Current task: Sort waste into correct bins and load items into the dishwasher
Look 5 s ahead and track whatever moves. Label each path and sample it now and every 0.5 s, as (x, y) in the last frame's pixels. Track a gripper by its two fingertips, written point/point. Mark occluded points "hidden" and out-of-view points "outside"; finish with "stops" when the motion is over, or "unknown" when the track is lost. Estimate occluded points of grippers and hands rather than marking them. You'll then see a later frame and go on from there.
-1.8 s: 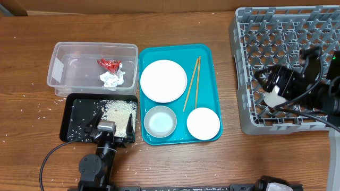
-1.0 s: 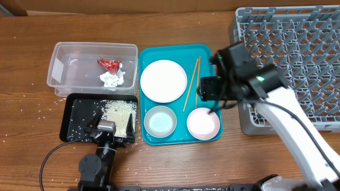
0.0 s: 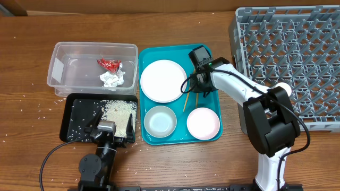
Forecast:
wooden chopstick: (198, 82) (209, 69) (259, 53) hidden hidden hidden hidden hidden hidden hidden hidden
wooden chopstick: (191, 85) (188, 84) (188, 84) (188, 84) (188, 84) (188, 84) (203, 70) (237, 57) hidden hidden hidden
robot's right gripper: (198, 87)/(203, 87) (206, 78)/(207, 78) (260, 52)/(260, 52) (239, 69)/(253, 66) (182, 88)/(193, 84) (187, 99)/(195, 96) (210, 91)/(210, 91) (252, 59)/(252, 59) (247, 78)/(255, 77) (211, 96)/(219, 93) (211, 122)/(218, 121)

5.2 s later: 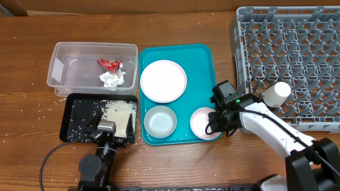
pink bowl: (206, 123) (206, 123) (233, 97) (261, 71) (288, 46) (278, 60) (273, 63) (278, 59) (261, 71) (259, 73) (257, 75)
robot's right gripper: (216, 126)/(217, 126) (212, 112)/(225, 110) (221, 121)/(222, 121) (236, 72)/(236, 72) (302, 58)/(302, 58) (289, 67)/(289, 67) (284, 66)/(284, 66) (287, 64)/(287, 64) (257, 75)/(268, 71) (179, 87)/(195, 84) (169, 121)/(181, 121)

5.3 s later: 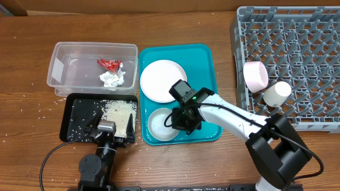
white cup: (277, 94) (277, 94) (277, 94) (279, 95) (283, 98) (284, 98) (284, 98) (284, 98) hidden hidden (283, 99)
pink bowl: (256, 76) (256, 76) (256, 76) (256, 76) hidden hidden (259, 84) stops
pale grey bowl: (164, 124) (209, 88) (255, 52) (274, 36) (254, 50) (252, 53) (251, 55) (251, 55) hidden hidden (251, 55)
pinkish white plate: (164, 81) (164, 81) (164, 81) (164, 81) (164, 81) (164, 81) (164, 82) (176, 78) (220, 47) (265, 25) (301, 40)
robot's right gripper: (180, 128)/(180, 128) (219, 55)/(219, 55) (298, 28)/(299, 28) (285, 39)/(285, 39) (247, 52)/(260, 49) (204, 60)/(222, 55) (180, 85)/(193, 86) (189, 97)/(192, 97) (217, 76)/(217, 76) (296, 38)/(296, 38) (312, 49)/(312, 49)

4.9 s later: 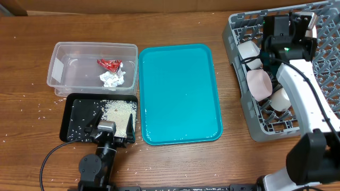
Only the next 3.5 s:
pinkish white plate: (303, 36) (295, 54) (291, 66) stops
robot's right gripper: (315, 47)/(316, 47) (298, 50)/(307, 50) (249, 46)/(270, 43) (203, 74)/(236, 69) (203, 96)/(232, 87) (235, 94)/(269, 79) (232, 115)/(261, 104) (233, 113)/(260, 105)

